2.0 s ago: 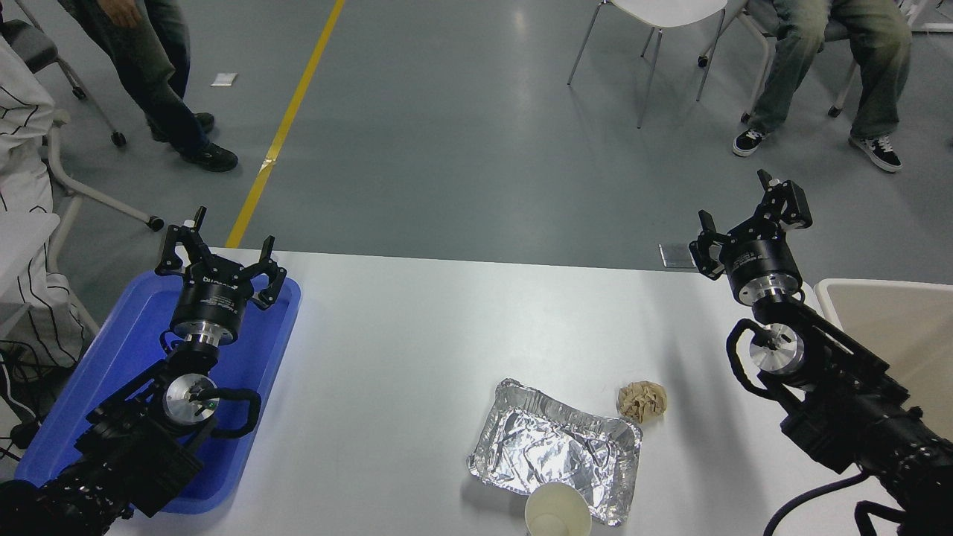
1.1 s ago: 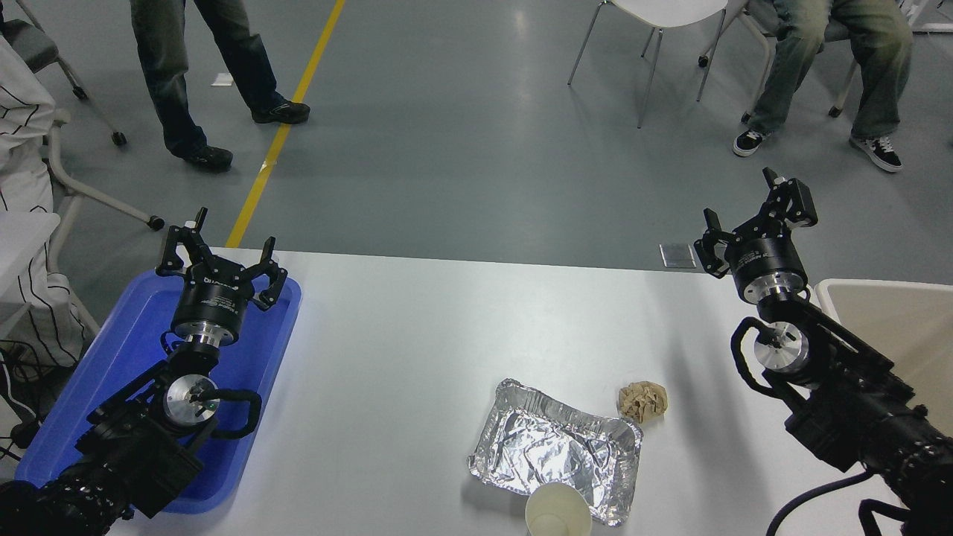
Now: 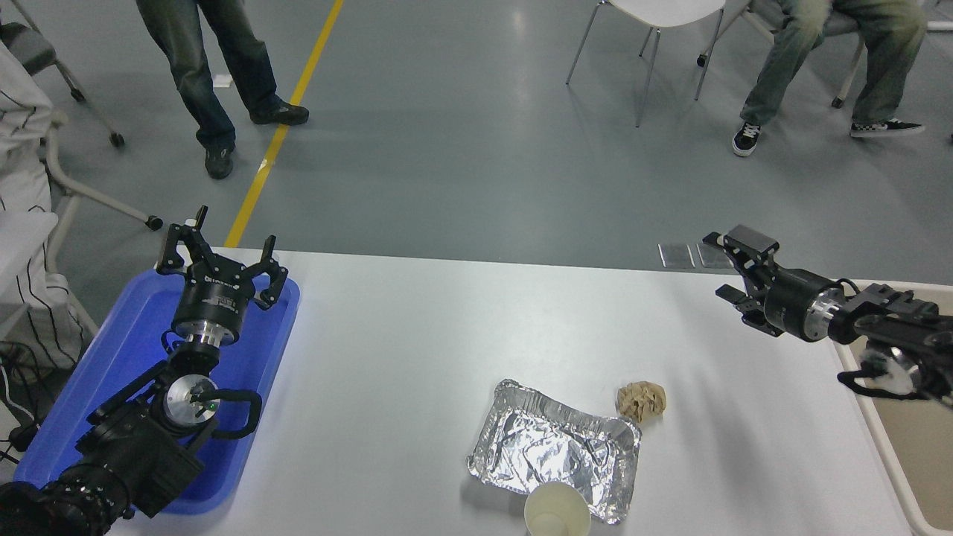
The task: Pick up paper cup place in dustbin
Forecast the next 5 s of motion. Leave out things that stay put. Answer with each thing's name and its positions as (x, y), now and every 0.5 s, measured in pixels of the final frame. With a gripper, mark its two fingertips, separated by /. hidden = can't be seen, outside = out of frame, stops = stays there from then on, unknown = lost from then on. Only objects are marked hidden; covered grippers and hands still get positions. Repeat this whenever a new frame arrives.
robot's right gripper: (706, 240)/(717, 288) (704, 275)/(742, 314) (687, 301)/(748, 315) (676, 189)/(747, 180) (687, 173)/(761, 156) (711, 208)/(787, 190) (705, 255)/(778, 247) (652, 347)/(719, 351) (617, 433)/(672, 440) (610, 495)/(656, 502) (594, 501)/(640, 512)

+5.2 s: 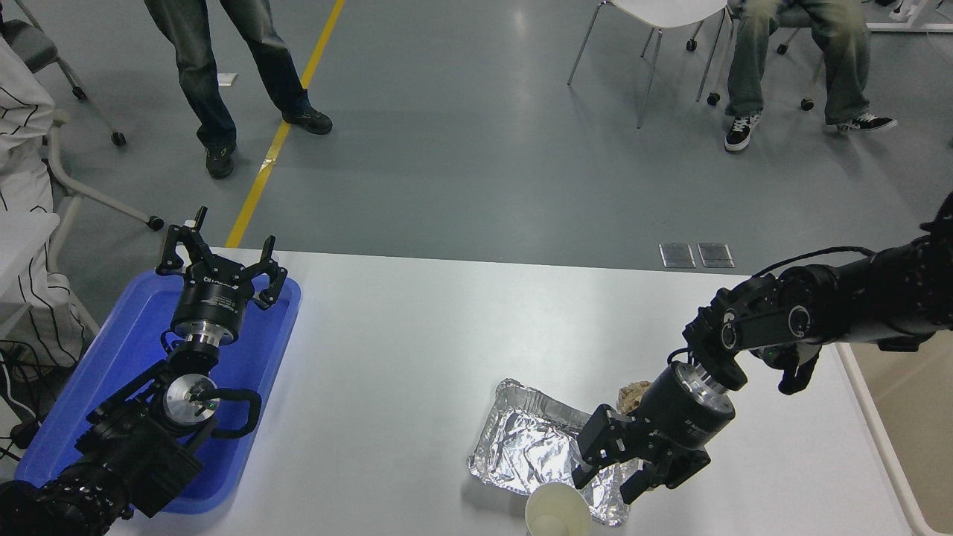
white paper cup: (557, 517) (557, 517) (557, 517) (545, 521) (545, 513) (581, 473) (620, 384) (656, 307) (739, 275) (846, 289) (945, 324)
robot's right gripper: (582, 489)/(628, 501) (570, 496)/(616, 507) (560, 510)/(599, 518) outside outside (627, 482)/(627, 482) (668, 391)/(668, 391) (705, 310)/(705, 310) (763, 279)/(763, 279) (945, 315)/(945, 315) outside

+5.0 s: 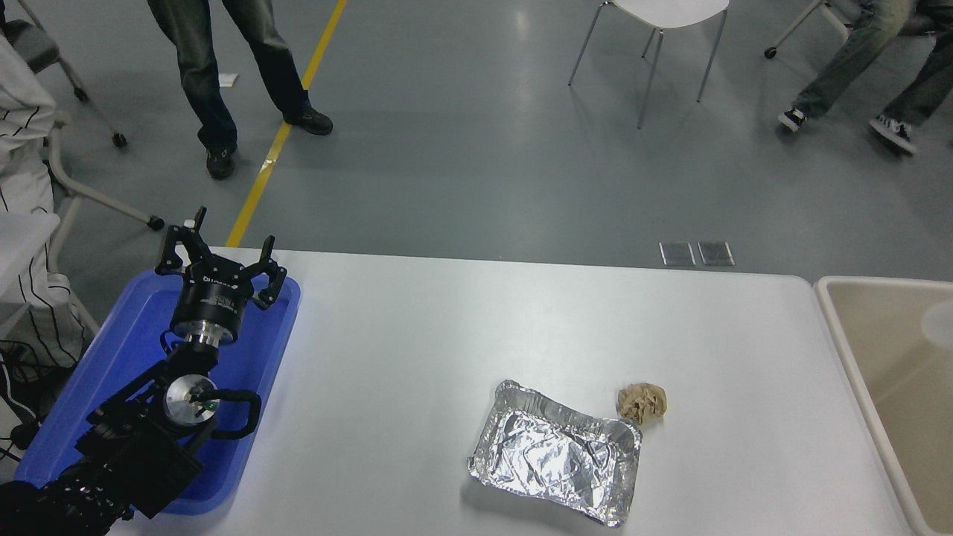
white paper cup: (947, 325) (951, 328) hidden (950, 383) (949, 383) hidden hidden hidden hidden hidden hidden
robot's right gripper: outside outside outside outside outside outside outside (933, 375)/outside (921, 397)/outside (855, 359)/(950, 375) (762, 320)/(847, 318)

